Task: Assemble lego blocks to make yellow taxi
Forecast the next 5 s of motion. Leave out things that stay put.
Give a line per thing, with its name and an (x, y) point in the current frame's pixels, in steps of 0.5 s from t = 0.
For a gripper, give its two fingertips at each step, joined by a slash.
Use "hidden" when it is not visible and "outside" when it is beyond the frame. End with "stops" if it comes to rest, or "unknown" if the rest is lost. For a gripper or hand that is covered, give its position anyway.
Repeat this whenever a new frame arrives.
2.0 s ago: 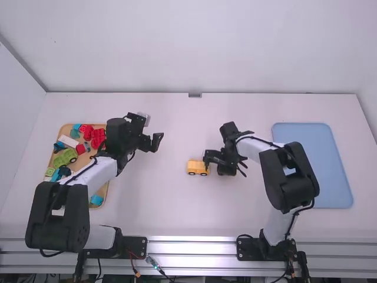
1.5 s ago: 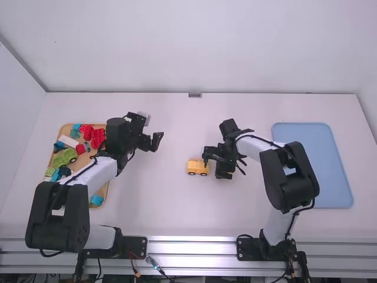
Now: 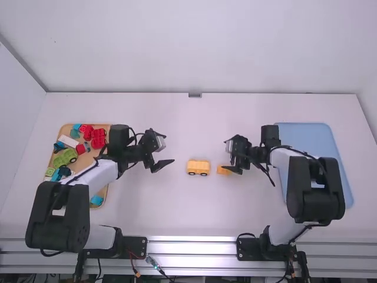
small yellow lego block: (224, 170) (224, 170) (224, 170) (224, 170) (224, 170) (224, 169) (219, 167) (214, 165) (210, 164) (207, 164) (204, 164)
robot's left gripper: (167, 138)/(174, 160) (174, 139)/(178, 162) (182, 145)/(184, 168) (194, 148)/(194, 171) (195, 147)/(195, 170) (195, 148)/(195, 171) (194, 152)/(194, 174) (199, 157)/(199, 179) (198, 156)/(198, 178) (200, 155)/(200, 173) (200, 162)/(199, 174)
robot's right gripper: (222, 166)/(224, 143) (218, 166)/(221, 143) (219, 167)/(224, 147) (222, 176)/(225, 158) (223, 174)/(224, 164) (224, 173)/(225, 166) (223, 171)/(224, 165) (217, 166)/(218, 159) (207, 167)/(207, 161) stops

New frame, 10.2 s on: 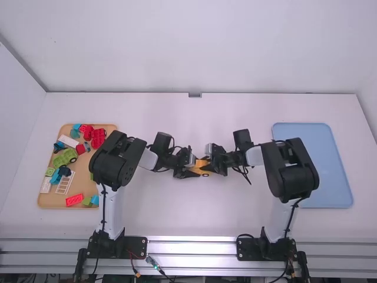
yellow lego car base with wheels: (200, 168) (199, 166) (199, 165) (200, 165) (200, 165) (200, 166) (199, 166) (203, 161) (232, 152) (290, 146) (293, 155)
small yellow lego block: (203, 164) (200, 162) (201, 160) (201, 160) (201, 160) (201, 161) (200, 161) (204, 157) (233, 148) (291, 143) (295, 153)
robot's left gripper: (201, 162)/(200, 175) (199, 161)/(199, 173) (199, 159)/(199, 171) (200, 159)/(200, 171) (200, 159)/(200, 171) (195, 157)/(195, 177) (167, 133)/(175, 151) (153, 132)/(167, 141) (148, 126)/(164, 134) (145, 121)/(162, 129) (145, 121)/(162, 129)
robot's right gripper: (201, 168)/(201, 162) (199, 167)/(199, 161) (198, 164)/(199, 158) (200, 166)/(201, 156) (204, 161)/(205, 140) (211, 167)/(214, 148) (197, 173)/(200, 152) (195, 168)/(197, 157) (226, 152)/(233, 143) (290, 148)/(304, 147) (285, 156)/(305, 157)

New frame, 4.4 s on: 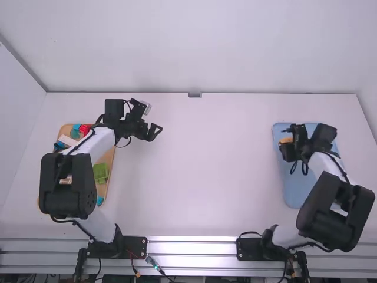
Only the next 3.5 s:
yellow lego car base with wheels: (289, 144) (292, 154) (295, 163) hidden hidden hidden (295, 162) (295, 162)
small yellow lego block: (290, 141) (295, 151) (299, 160) hidden hidden hidden (299, 160) (299, 160)
robot's left gripper: (145, 121)/(162, 129) (145, 121)/(162, 128) (140, 123)/(159, 129) (137, 111)/(159, 120) (122, 100)/(147, 109) (109, 110)/(128, 112) (112, 140)/(121, 141) (120, 157)/(120, 157)
robot's right gripper: (282, 147)/(295, 145) (291, 157)/(304, 157) (280, 148)/(304, 148) (261, 130)/(287, 122) (257, 125)/(284, 112) (268, 132)/(288, 128) (268, 155)/(276, 155) (268, 164)/(269, 164)

